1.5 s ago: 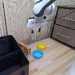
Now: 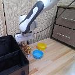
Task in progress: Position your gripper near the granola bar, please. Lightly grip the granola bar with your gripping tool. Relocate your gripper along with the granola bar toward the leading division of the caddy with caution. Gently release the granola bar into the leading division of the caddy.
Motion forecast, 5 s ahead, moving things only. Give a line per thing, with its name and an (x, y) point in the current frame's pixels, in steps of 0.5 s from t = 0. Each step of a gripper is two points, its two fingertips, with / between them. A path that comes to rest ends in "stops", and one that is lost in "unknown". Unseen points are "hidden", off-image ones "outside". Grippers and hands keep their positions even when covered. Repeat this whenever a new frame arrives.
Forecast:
yellow granola bar box: (25, 50) (25, 50) (25, 50) (25, 46) (25, 41) (25, 35) (26, 27) (27, 24) (26, 26) (25, 28) (22, 32)
gripper: (28, 44)/(21, 46) (27, 46)/(21, 48) (27, 47)/(22, 49) (25, 48)/(24, 49) (25, 42)/(24, 43) (26, 33)/(24, 34) (28, 25)/(26, 25) (29, 21)/(27, 21) (29, 19)/(26, 19) (27, 24)/(25, 24) (25, 29)/(23, 29)

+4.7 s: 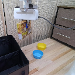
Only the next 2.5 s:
yellow granola bar box: (24, 29) (20, 33) (17, 37) (11, 43) (7, 49) (6, 54)
gripper: (27, 27)/(24, 27) (23, 30)/(21, 30) (19, 34)/(17, 33) (14, 38)/(12, 38) (9, 44)/(7, 44) (7, 50)/(6, 49)

